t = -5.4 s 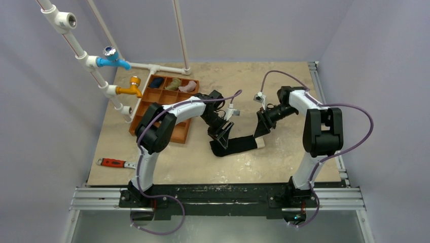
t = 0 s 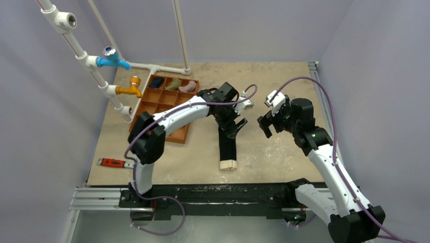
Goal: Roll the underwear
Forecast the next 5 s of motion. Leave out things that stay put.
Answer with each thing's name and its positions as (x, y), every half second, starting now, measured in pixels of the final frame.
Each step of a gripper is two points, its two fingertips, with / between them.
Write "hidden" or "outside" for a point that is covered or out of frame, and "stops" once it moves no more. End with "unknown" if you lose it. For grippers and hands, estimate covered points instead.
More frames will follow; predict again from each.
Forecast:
black underwear with cream waistband: (228, 145) (228, 145) (228, 145) (228, 145) (228, 145) (228, 144) (231, 140) (234, 135) (235, 137) (237, 140) (239, 141)
robot's left gripper: (226, 123)/(235, 137) (192, 113)/(204, 126) (183, 117)/(194, 130) (184, 117)/(195, 130) (184, 118)/(195, 130) (184, 119)/(195, 132) (184, 121)/(194, 134) (183, 124)/(193, 137) (184, 128)/(193, 142) (212, 142)/(214, 160) (229, 151)/(229, 169)
robot's right gripper: (260, 125)/(275, 111) (239, 156)/(242, 137) (231, 174)/(228, 158) (229, 171)/(227, 160) (231, 171)/(229, 163) (230, 168)/(229, 166) (232, 162)/(232, 162) (231, 153)/(231, 153) (232, 149)/(232, 149) (234, 157)/(234, 157) (236, 160)/(236, 160)

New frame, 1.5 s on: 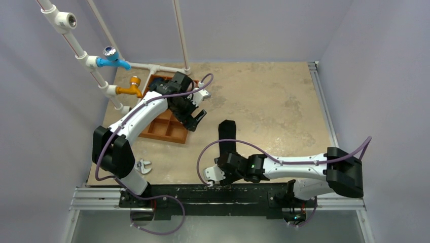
black underwear with cream waistband: (228, 145) (228, 145) (228, 144) (231, 141) (234, 135) (235, 137) (237, 140) stops
robot's left gripper: (184, 117)/(195, 130) (184, 118)/(195, 130) (184, 119)/(195, 132) (184, 121)/(194, 134) (183, 124)/(194, 137) (184, 127)/(193, 141) (210, 141)/(213, 159) (229, 150)/(229, 169) (237, 153)/(236, 167) (236, 156)/(236, 164) (236, 162)/(236, 162)
robot's right gripper: (229, 172)/(227, 160) (232, 171)/(230, 163) (230, 168)/(229, 166) (232, 162)/(232, 162) (231, 153)/(231, 153) (232, 149)/(232, 149) (234, 157)/(234, 157) (236, 160)/(236, 160) stops

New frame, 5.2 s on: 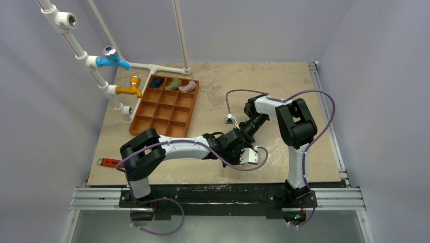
robot's left gripper: (236, 164)/(236, 164) (237, 166)/(237, 166) (239, 164)/(239, 164) (240, 161)/(240, 161) (239, 157)/(239, 157) (239, 155)/(239, 155) (239, 155)/(239, 155) (238, 156)/(239, 155) (233, 152)/(236, 151) (223, 136)/(226, 135) (197, 132)/(201, 134)
robot's right gripper: (239, 157)/(238, 155) (250, 142)/(252, 139) (267, 133)/(270, 129) (270, 140)/(273, 135) (249, 157)/(250, 148) (242, 163)/(242, 153) (242, 161)/(241, 152) (241, 157)/(241, 155) (240, 157)/(240, 156) (241, 161)/(241, 159) (237, 154)/(237, 153)

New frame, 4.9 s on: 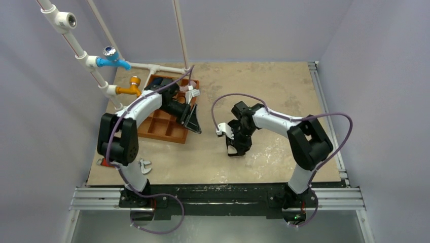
robot's left gripper: (198, 132)/(202, 133) (201, 144)/(204, 152) (222, 147)/(223, 158) (227, 149)/(228, 160) (228, 154)/(228, 155) (229, 155)/(229, 156) (228, 156)/(228, 157) (228, 156)/(228, 157) (225, 155)/(225, 156) (226, 156)/(226, 157) (227, 158)/(227, 159)
robot's right gripper: (239, 155)/(239, 153) (233, 153)/(233, 152) (232, 156)/(232, 156) (233, 156)/(233, 156) (233, 157)/(233, 156) (242, 151)/(242, 148) (239, 139)/(239, 136) (235, 139)/(236, 138) (237, 140)/(239, 138) (236, 139)/(239, 137) (244, 126)/(247, 123)

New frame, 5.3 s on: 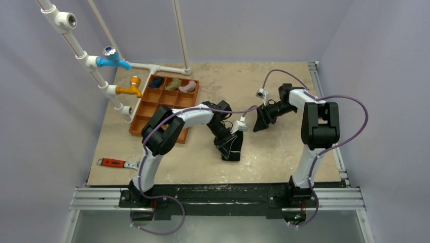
robot's left gripper: (228, 157)/(229, 158) (229, 156)/(229, 156) (230, 152)/(230, 152) (230, 153)/(230, 152) (230, 152)/(230, 152) (229, 153)/(230, 152) (222, 149)/(225, 148) (208, 139)/(211, 139) (194, 134)/(198, 137) (203, 137)/(206, 146) (224, 144)/(224, 154)
robot's right gripper: (253, 131)/(256, 127) (257, 139)/(261, 131) (239, 152)/(240, 139) (235, 157)/(235, 143) (234, 154)/(234, 149) (234, 153)/(233, 152) (232, 155)/(232, 153) (232, 155)/(232, 153) (233, 152)/(233, 151) (233, 151)/(233, 150) (232, 154)/(232, 154)

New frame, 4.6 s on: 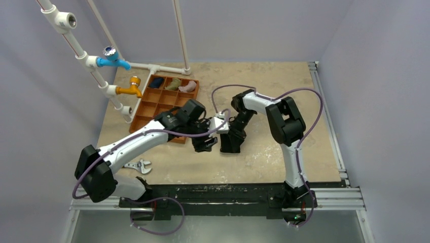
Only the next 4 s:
robot's left gripper: (210, 140)/(212, 150) (225, 143)/(225, 153) (226, 144)/(227, 155) (226, 148)/(227, 158) (227, 152)/(227, 153) (229, 154)/(229, 156) (231, 152)/(231, 154) stops
robot's right gripper: (233, 151)/(233, 150) (232, 155)/(232, 155) (232, 155)/(232, 155) (232, 155)/(232, 154) (233, 155)/(233, 154) (235, 153)/(236, 151) (241, 145)/(241, 142) (250, 140)/(251, 136) (255, 133)/(258, 127)

